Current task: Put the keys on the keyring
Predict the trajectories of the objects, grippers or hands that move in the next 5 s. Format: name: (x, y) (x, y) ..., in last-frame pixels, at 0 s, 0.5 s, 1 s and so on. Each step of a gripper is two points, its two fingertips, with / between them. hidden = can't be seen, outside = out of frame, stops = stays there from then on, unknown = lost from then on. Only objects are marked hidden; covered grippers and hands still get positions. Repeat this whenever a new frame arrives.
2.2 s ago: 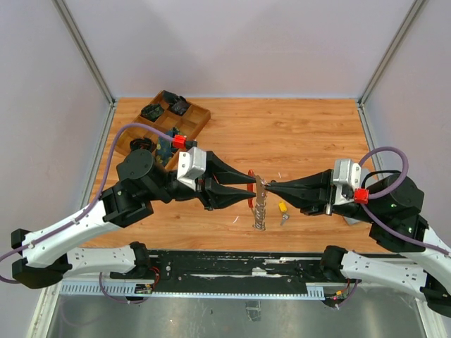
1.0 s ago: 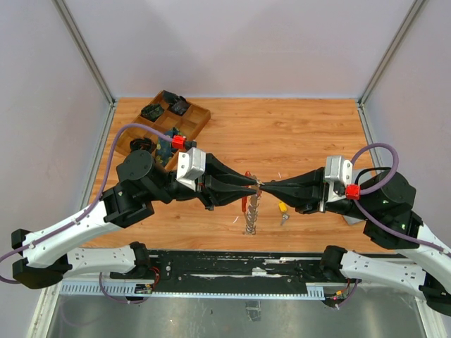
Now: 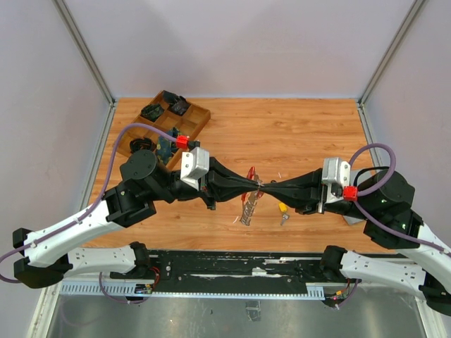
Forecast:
metal keyring holder with red handle: (249, 196) (251, 197) (250, 195) (247, 191) (244, 187) (244, 190) (245, 198) (250, 203) (239, 188) stops
robot's left gripper: (258, 186)/(258, 186) (257, 184)/(257, 184) (249, 179)/(249, 179) (246, 177)/(246, 177) (242, 172)/(242, 172) (241, 173)/(241, 173) (244, 186)/(244, 186) (245, 193)/(245, 193) (238, 179)/(238, 179) stops
robot's right gripper: (258, 187)/(258, 187) (262, 194)/(264, 185) (277, 183)/(282, 174) (290, 185)/(298, 180) (286, 200)/(293, 198) (284, 210)/(293, 208) (283, 207)/(292, 206) (284, 208)/(293, 207) (286, 215)/(294, 214) (281, 211)/(290, 212) (282, 215)/(290, 215)

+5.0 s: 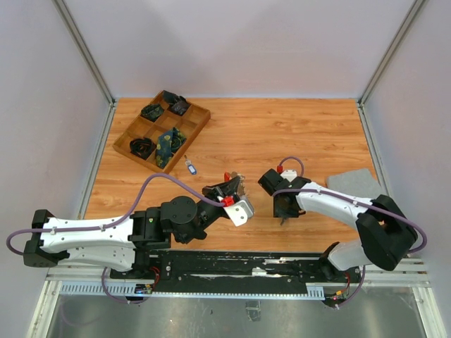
robot's right gripper: (282, 215)/(290, 215) (281, 212)/(287, 212) (282, 210)/(284, 210) (282, 206)/(283, 206) (281, 204)/(289, 203) (280, 209)/(290, 207) (282, 206)/(289, 204) (281, 205)/(285, 204) (281, 193)/(287, 193) (275, 201)/(285, 198) (280, 199)/(283, 198)

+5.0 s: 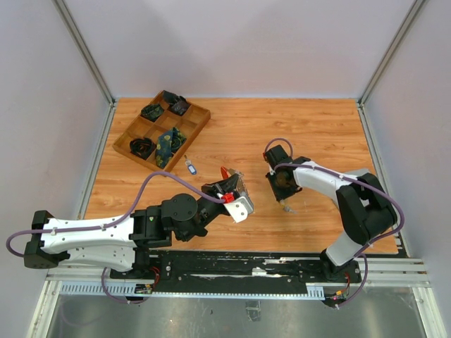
metal keyring holder with red handle: (237, 186) (237, 187) (238, 187) (238, 187) (238, 186) (238, 186) (238, 187) (240, 187) (246, 188) (250, 192) (253, 194)
key with yellow tag: (286, 206) hidden (275, 196) (281, 201) (285, 204) (285, 204) (285, 204) (285, 200) (284, 193) (278, 195) (267, 198)
robot's left gripper: (238, 175)/(238, 175) (238, 175)/(238, 175) (238, 175)/(238, 175) (238, 175)/(238, 175) (238, 175)/(238, 175) (238, 175)/(238, 175) (238, 175)/(238, 175) (238, 175)/(238, 175) (241, 175)/(241, 175) (250, 180)/(250, 180) (254, 182)/(254, 182)
robot's right gripper: (279, 199)/(283, 198) (279, 195)/(279, 195) (270, 187)/(270, 187) (285, 202)/(293, 201) (288, 198)/(297, 197) (286, 207)/(293, 208) (287, 207)/(290, 208) (288, 208)/(289, 208) (287, 187)/(288, 187) (278, 190)/(278, 190) (270, 190)/(270, 190)

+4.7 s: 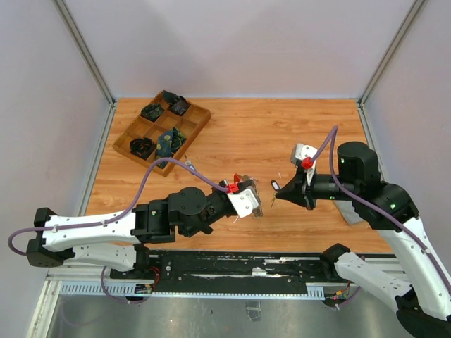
metal keyring holder with red handle: (252, 194) (254, 194) (252, 191) (252, 190) (252, 188) (250, 189) (252, 191) (254, 196) (254, 203) stops
key with yellow tag: (273, 199) (263, 198) (260, 193) (258, 189) (257, 185) (257, 184) (258, 187) (258, 190) (258, 195) (258, 200) (258, 201)
robot's left gripper: (252, 181)/(252, 181) (253, 179)/(253, 179) (252, 177)/(252, 177) (252, 178)/(252, 178) (252, 178)/(252, 178) (252, 178)/(252, 178) (253, 180)/(253, 180) (252, 182)/(252, 182) (250, 188)/(250, 188) (250, 192)/(250, 192) (251, 193)/(251, 193)
robot's right gripper: (276, 194)/(276, 194) (263, 192)/(263, 191) (261, 183)/(261, 183) (258, 181)/(258, 181) (257, 179)/(257, 179) (258, 177)/(259, 177) (260, 177)/(261, 174) (268, 183)/(272, 169) (263, 189)/(264, 171) (259, 194)/(258, 180) (256, 193)/(255, 184)

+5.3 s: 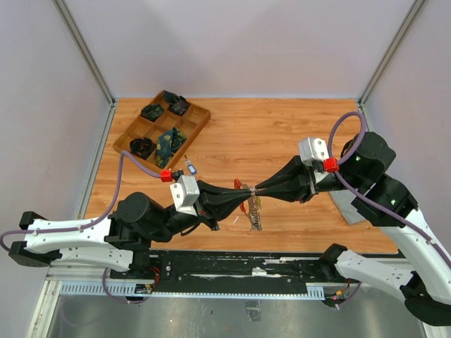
metal keyring holder with red handle: (251, 204) (252, 205) (260, 200) (263, 215) (262, 221) (262, 221) (263, 222) (262, 222) (260, 218) (252, 215) (248, 215)
key with yellow tag: (258, 201) (260, 201) (267, 199) (270, 213) (269, 219) (268, 219) (269, 221) (268, 220) (265, 213) (257, 210) (253, 210)
robot's left gripper: (251, 193)/(251, 193) (250, 191)/(252, 195) (244, 186)/(253, 202) (254, 194)/(260, 206) (261, 203)/(266, 215) (264, 206)/(266, 213) (266, 210)/(268, 214) (267, 212)/(267, 212) (263, 204)/(263, 204) (255, 201)/(255, 201) (249, 199)/(249, 199)
robot's right gripper: (256, 192)/(255, 188) (256, 193)/(256, 192) (266, 185)/(266, 185) (269, 205)/(269, 204) (267, 208)/(267, 208) (266, 211)/(266, 211) (267, 212)/(267, 212) (269, 213)/(267, 205) (270, 203)/(273, 192) (260, 195)/(264, 186) (253, 201)/(255, 194)

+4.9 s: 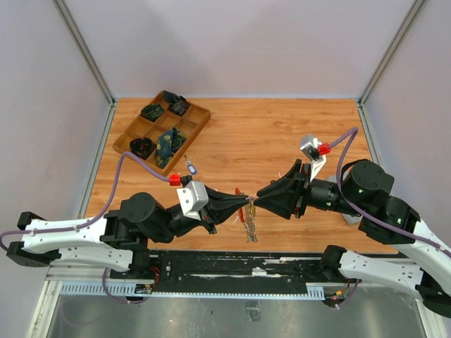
robot's right gripper: (253, 200)/(255, 193) (253, 200)/(254, 197) (254, 199)/(254, 199) (255, 198)/(255, 198) (252, 200)/(252, 200) (264, 198)/(266, 193) (257, 202)/(257, 198) (253, 205)/(253, 199) stops

